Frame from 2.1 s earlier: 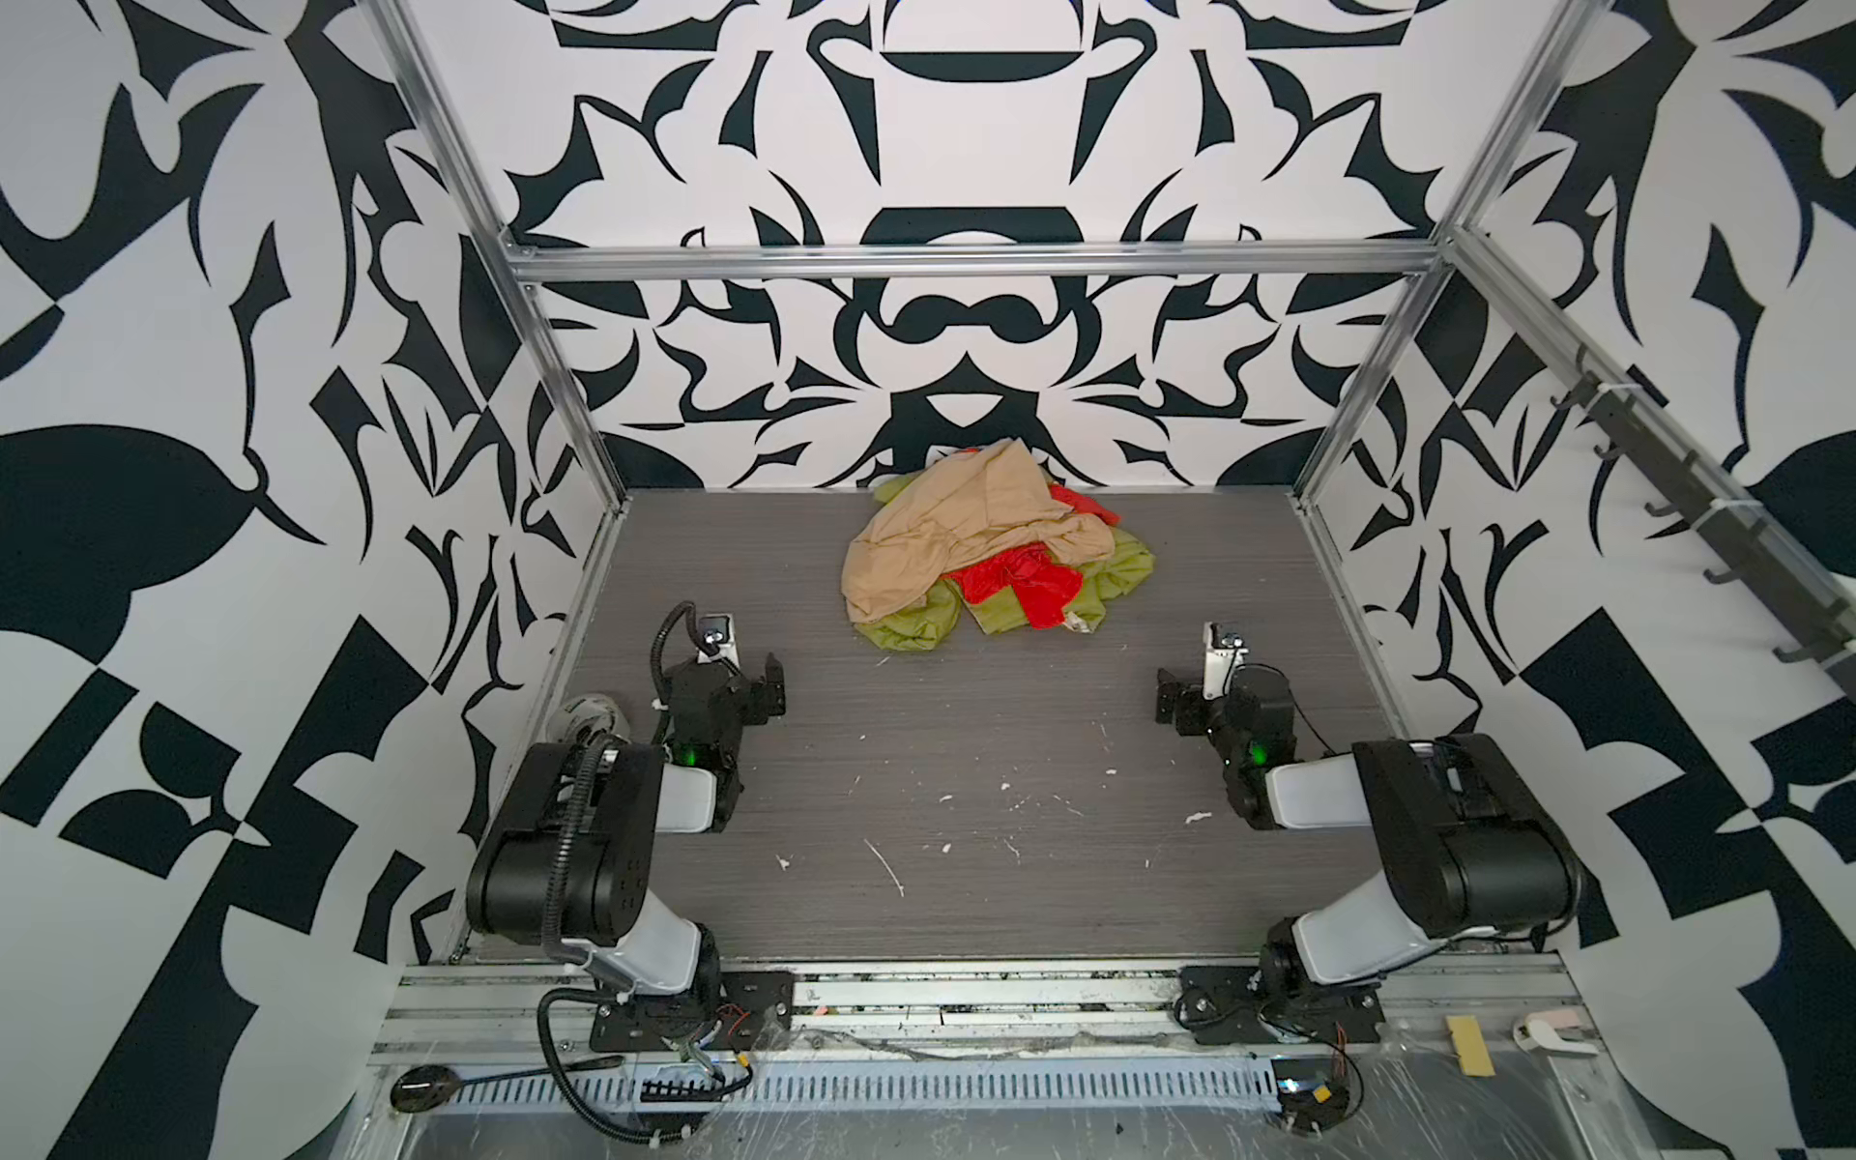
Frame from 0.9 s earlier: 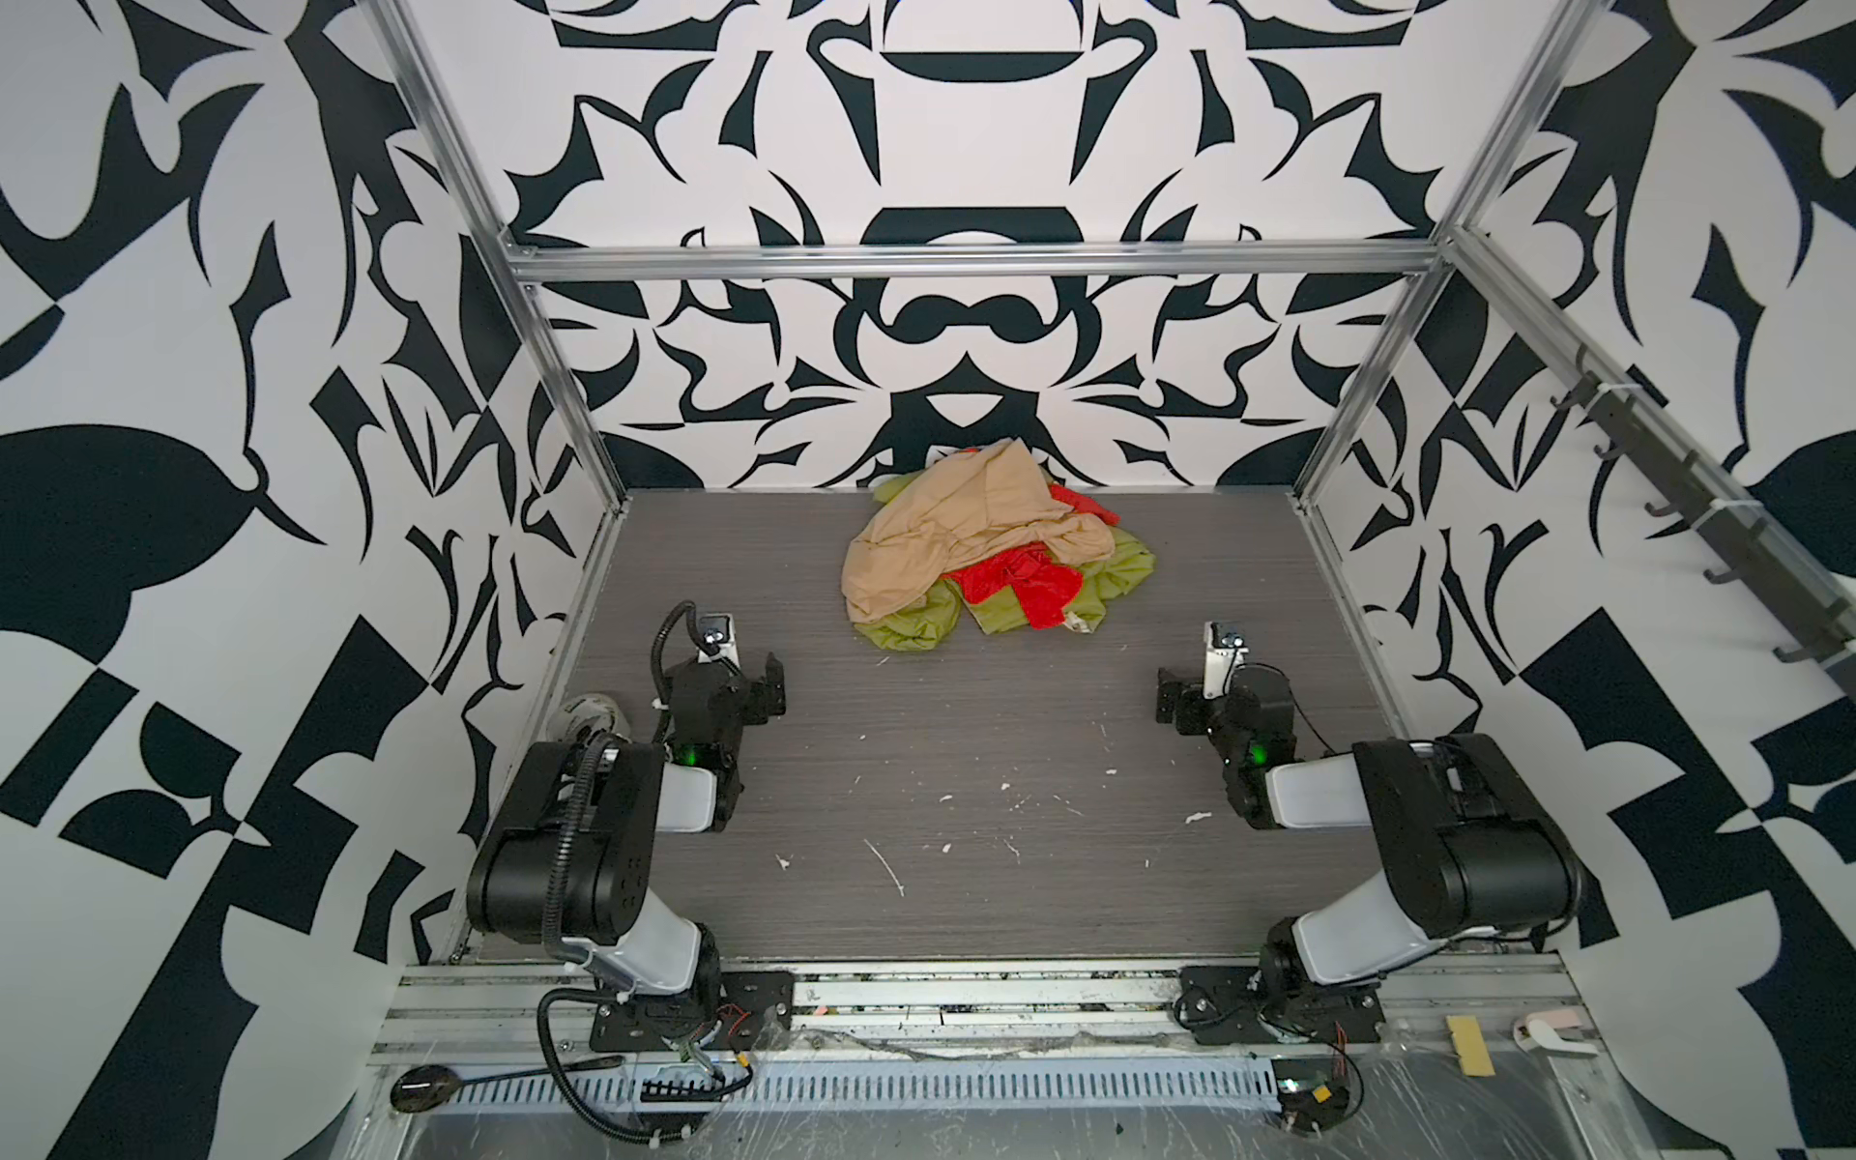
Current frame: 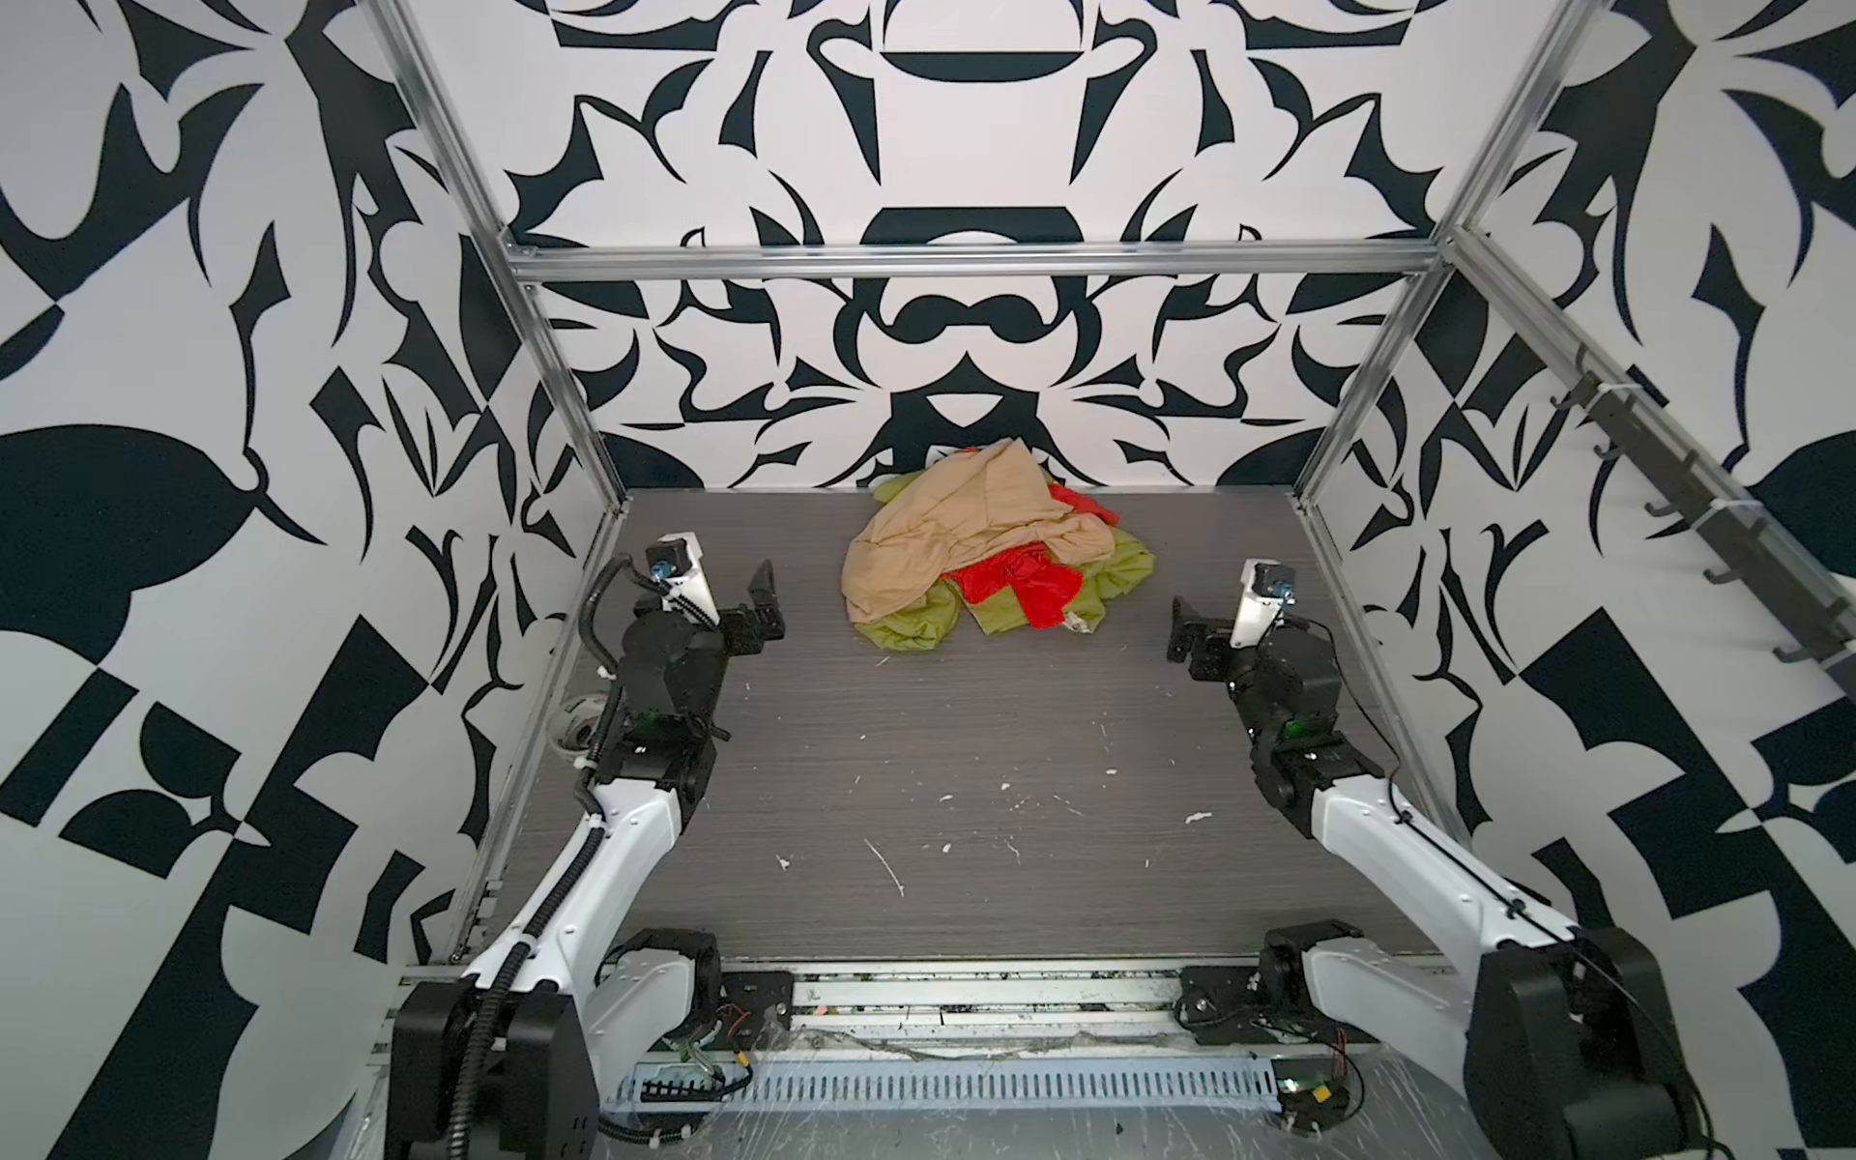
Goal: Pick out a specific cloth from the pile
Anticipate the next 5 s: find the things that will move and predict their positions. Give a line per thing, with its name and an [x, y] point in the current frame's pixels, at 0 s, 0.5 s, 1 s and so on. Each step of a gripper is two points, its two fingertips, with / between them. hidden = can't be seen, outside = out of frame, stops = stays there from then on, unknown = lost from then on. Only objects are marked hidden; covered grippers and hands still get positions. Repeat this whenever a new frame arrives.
left gripper: [766, 560]/[771, 577] [847, 594]/[850, 618] [890, 584]/[891, 607] [918, 587]/[915, 610] [926, 593]/[920, 615] [928, 594]/[922, 615] [928, 594]/[922, 615] [925, 594]/[919, 615] [923, 588]/[919, 609] [922, 581]/[919, 602] [922, 573]/[919, 596]
right gripper: [1177, 597]/[1172, 615] [1114, 623]/[1111, 644] [1072, 592]/[1067, 615] [1043, 577]/[1041, 600] [1028, 573]/[1030, 596] [1015, 571]/[1021, 594] [1012, 568]/[1018, 586] [1003, 565]/[1009, 574] [1003, 549]/[1009, 558] [1006, 534]/[1010, 542] [1008, 521]/[1011, 529]

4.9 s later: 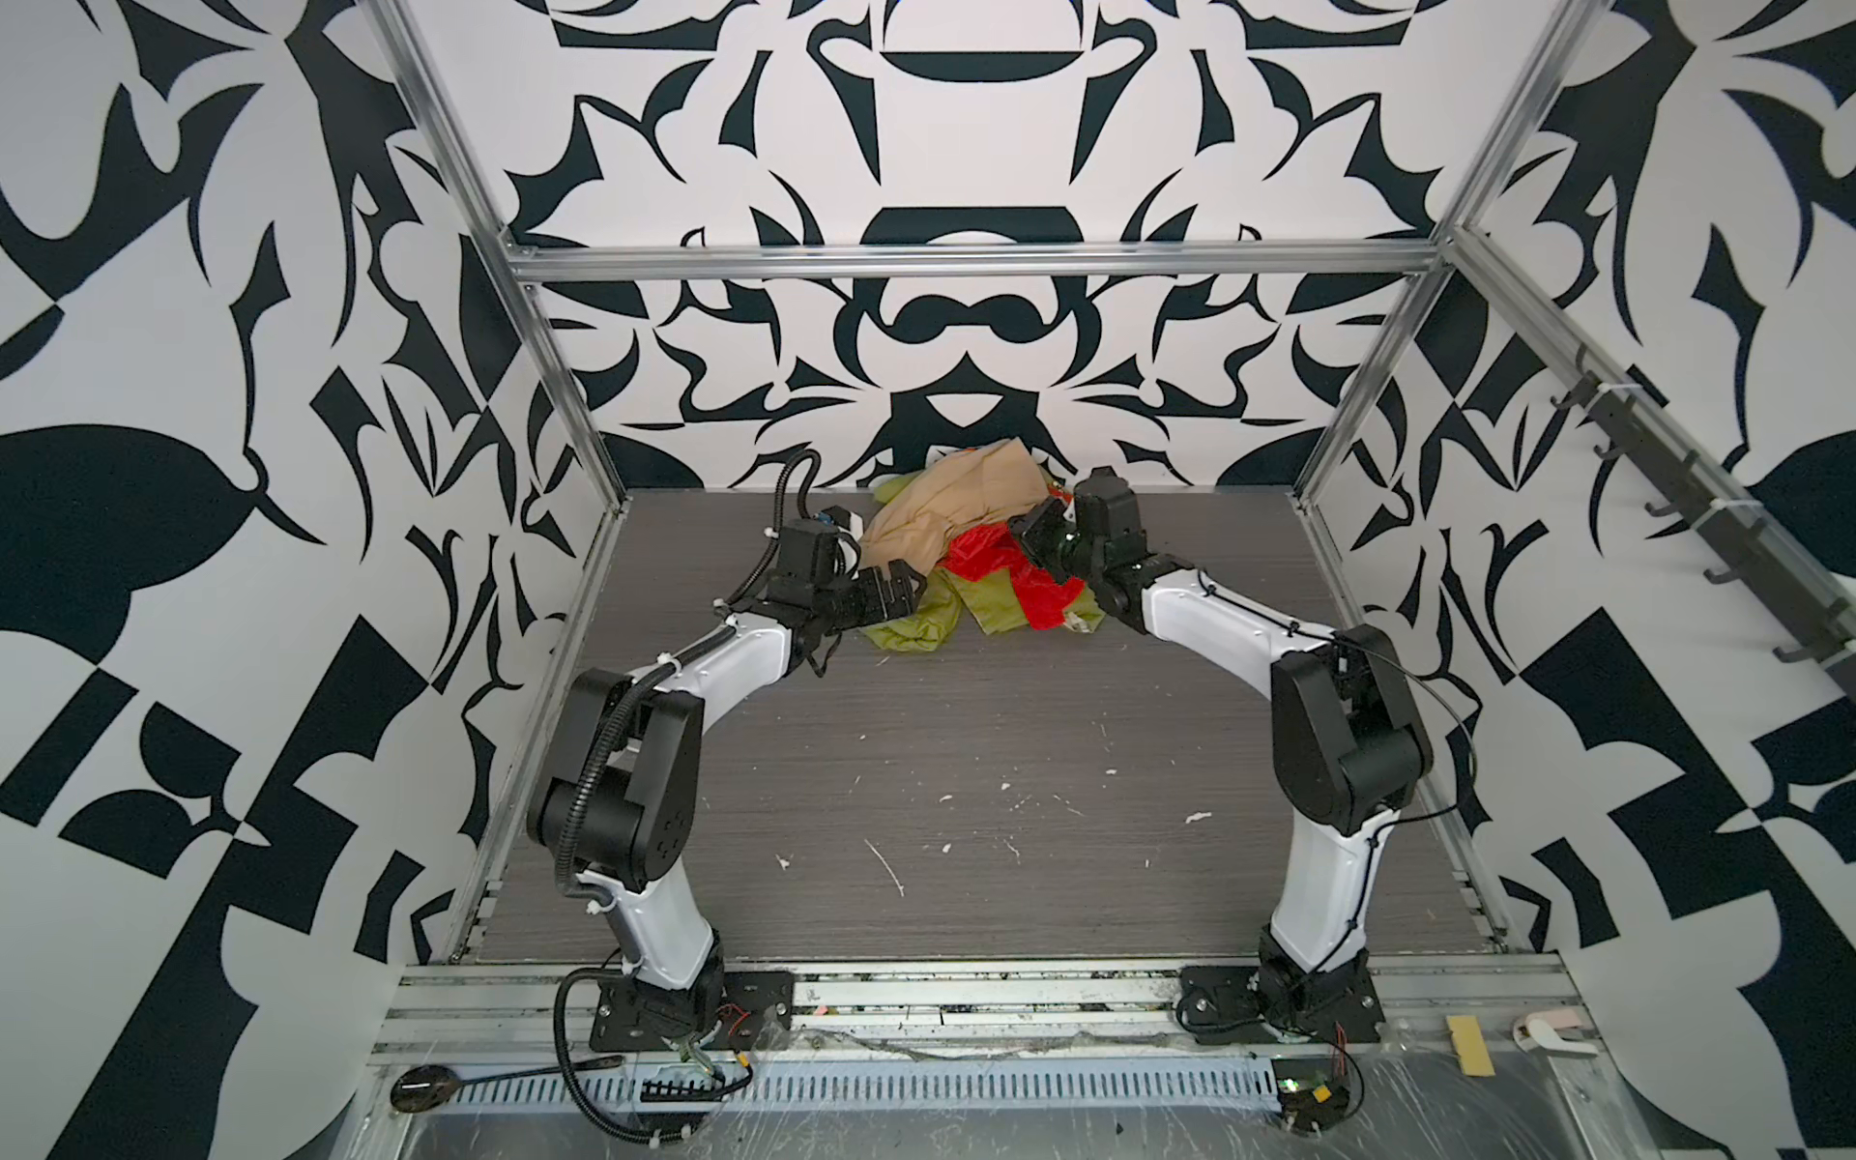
red cloth: [1018, 557] [1016, 554] [1013, 549] [1010, 533] [1015, 515] [1025, 499] [1038, 482] [1013, 499] [1006, 508] stops
tan cloth: [963, 507] [960, 507] [960, 507] [960, 515] [963, 524] [968, 532] [982, 561] [974, 594] [967, 605] [961, 611] [955, 617]
left gripper: [922, 574]/[919, 597] [922, 569]/[919, 593] [915, 564]/[912, 587] [910, 559]/[907, 582] [906, 557]/[904, 580] [902, 557]/[902, 580] [902, 557]/[902, 580] [916, 538]/[911, 564] [933, 520]/[926, 546] [951, 504]/[941, 528] [968, 488]/[957, 511]
right gripper: [1009, 522]/[1012, 531] [1004, 515]/[1007, 523] [999, 495]/[1002, 503] [996, 448]/[999, 458] [999, 408]/[1002, 420] [1007, 377]/[1010, 389] [1018, 353]/[1021, 364] [965, 378]/[968, 390] [957, 389]/[960, 400] [963, 393]/[966, 404] [970, 397]/[973, 408]

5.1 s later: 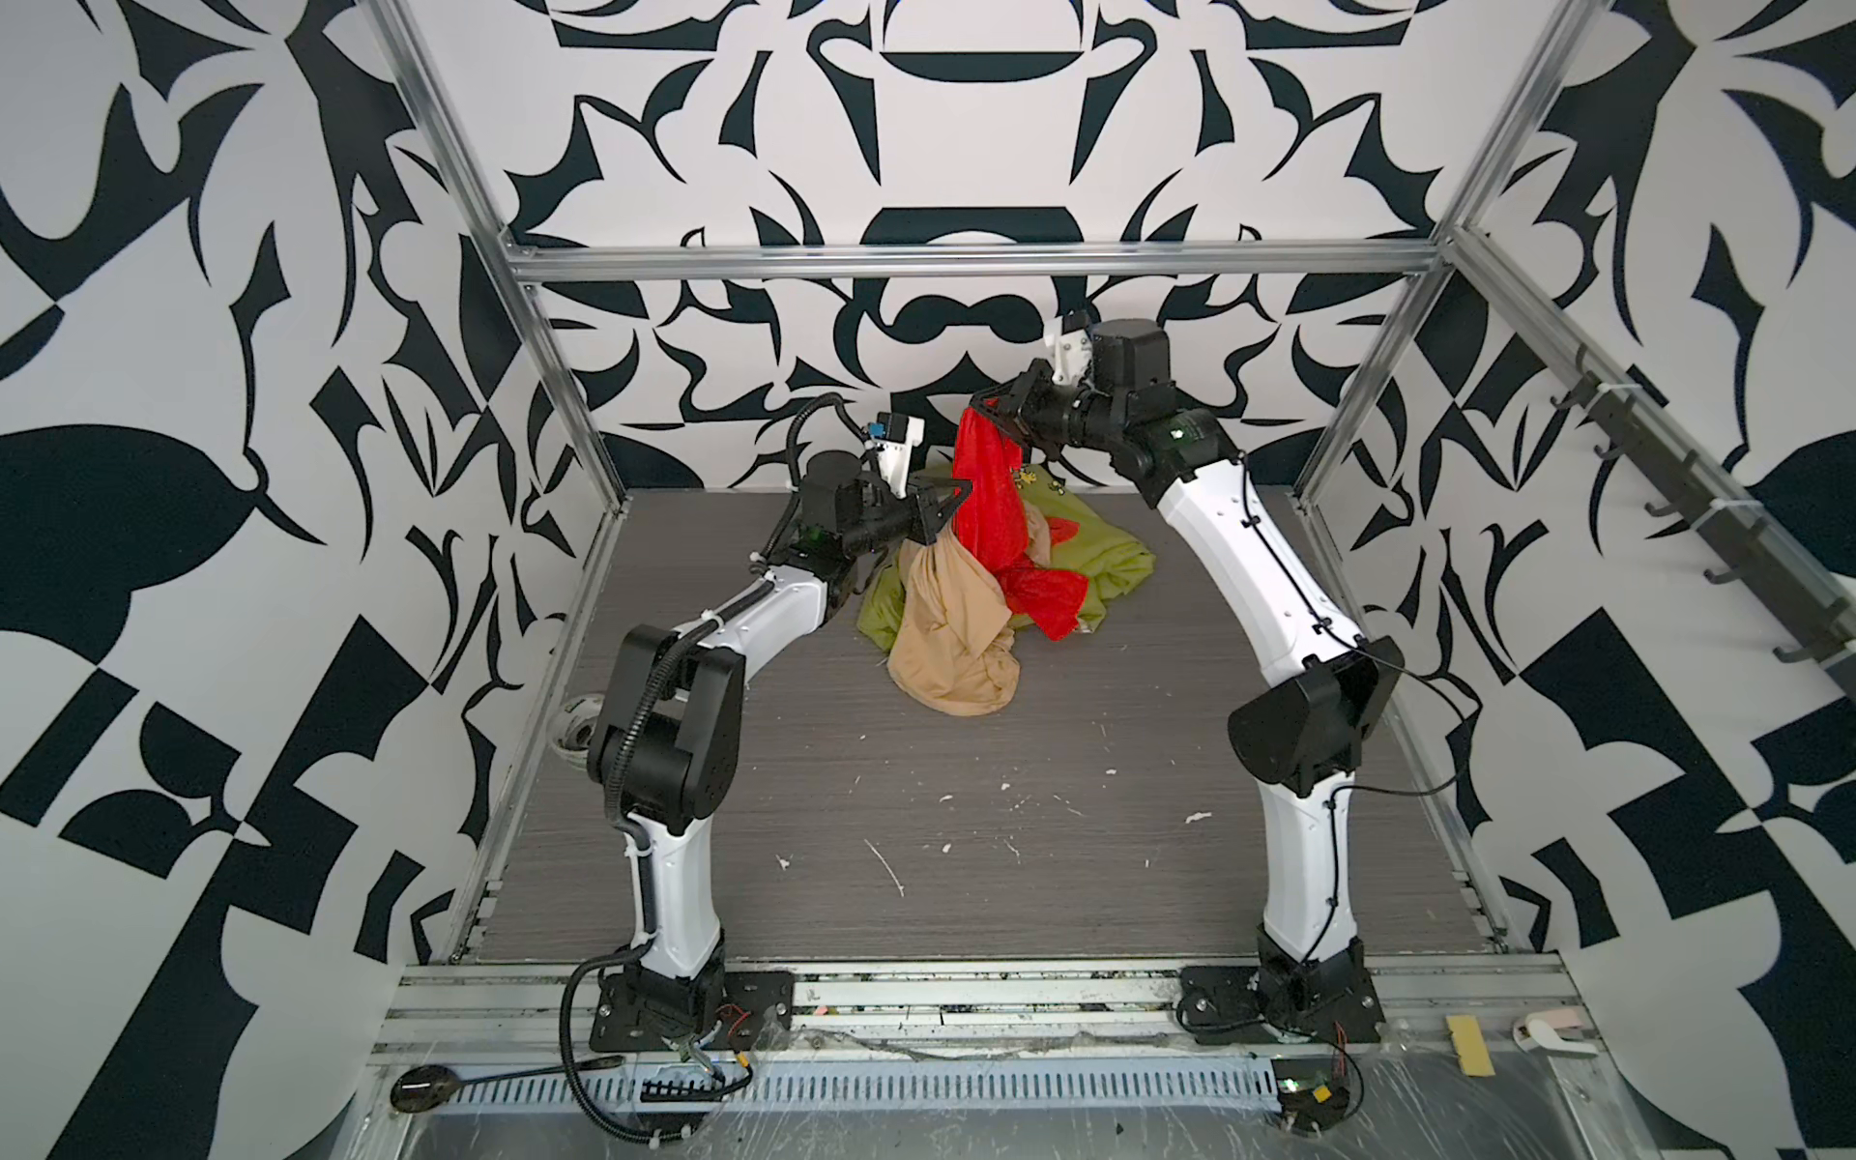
red cloth: [1003, 516] [1002, 497] [999, 481] [990, 477] [982, 468] [975, 457] [966, 449] [971, 444] [977, 452] [965, 486] [961, 510]
tan cloth: [954, 618] [957, 587] [960, 562] [960, 558] [961, 565] [962, 578] [963, 586] [963, 618] stops
left gripper: [971, 484]/[960, 507] [970, 441]/[958, 464] [968, 402]/[957, 425] [964, 380]/[955, 403] [962, 358]/[953, 381] [961, 335]/[950, 359] [954, 325]/[942, 348] [951, 290]/[940, 316] [974, 304]/[963, 331] [971, 309]/[960, 338] [963, 338]/[951, 367]
right gripper: [971, 397]/[974, 409] [1001, 378]/[1007, 393] [1025, 365]/[1034, 383] [1030, 376]/[1041, 397] [1046, 389]/[1058, 417] [1068, 405]/[1082, 441] [1087, 429]/[1102, 470] [1085, 464]/[1105, 516] [1061, 519]/[1093, 577] [960, 621]/[985, 660] [958, 629]/[975, 688]

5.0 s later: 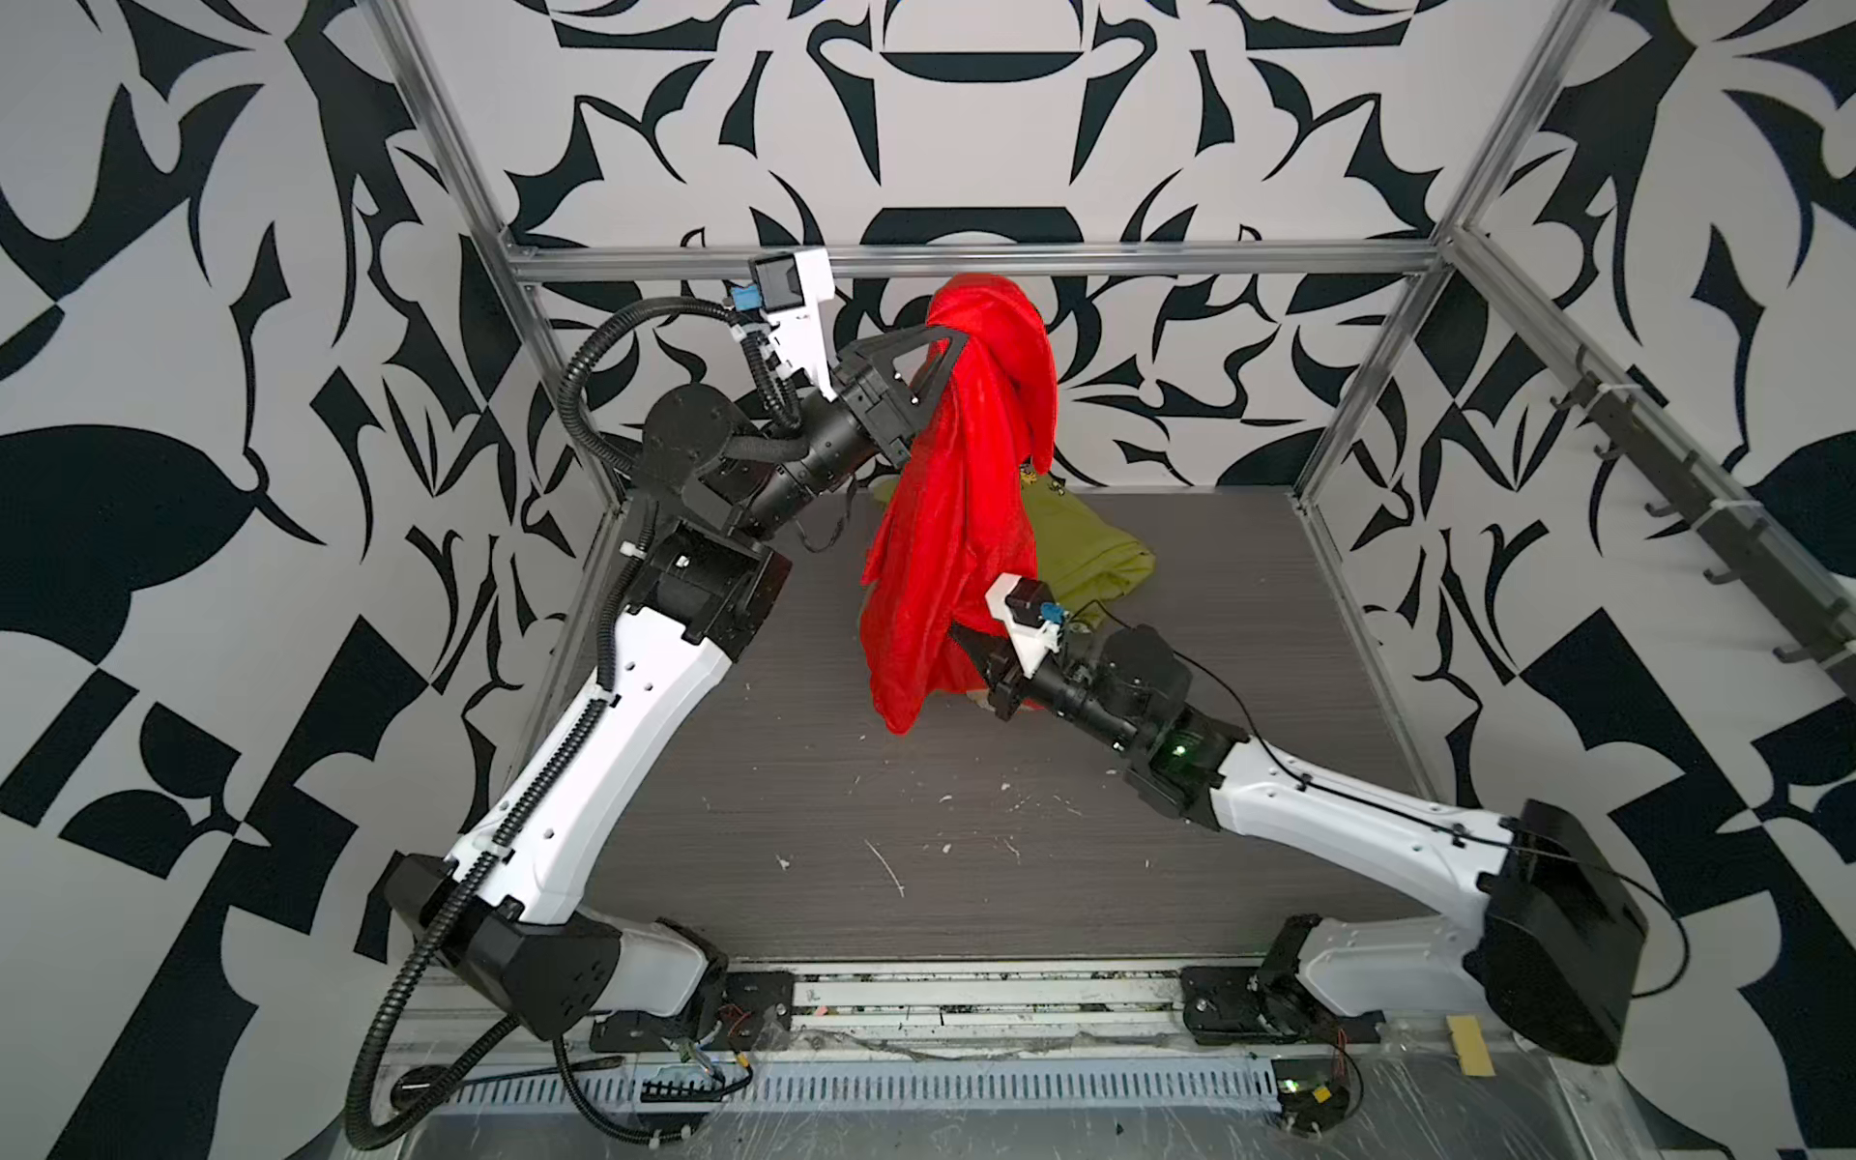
red cloth: [960, 505] [969, 577] [969, 699] [977, 777] [966, 815] [963, 821] [963, 827] [964, 834] [974, 842] stops
left gripper: [966, 333]/[954, 362] [925, 394]/[914, 423] [925, 568]/[914, 592] [893, 699]/[885, 719] [870, 786]/[861, 803] [874, 784]/[859, 826] [863, 743]/[851, 793] [893, 786]/[876, 824] [869, 745]/[861, 782] [822, 668]/[828, 698] [799, 653]/[807, 670]
right gripper: [954, 626]/[971, 687] [1006, 667]/[1021, 693] [1044, 738]/[1053, 758] [1050, 768]/[1058, 786] [1021, 809]/[1032, 826] [1019, 818]/[1035, 849] [1023, 770]/[1049, 815] [1005, 820]/[1030, 853] [1037, 797]/[1058, 838] [1078, 728]/[1090, 772] [1137, 694]/[1131, 721]

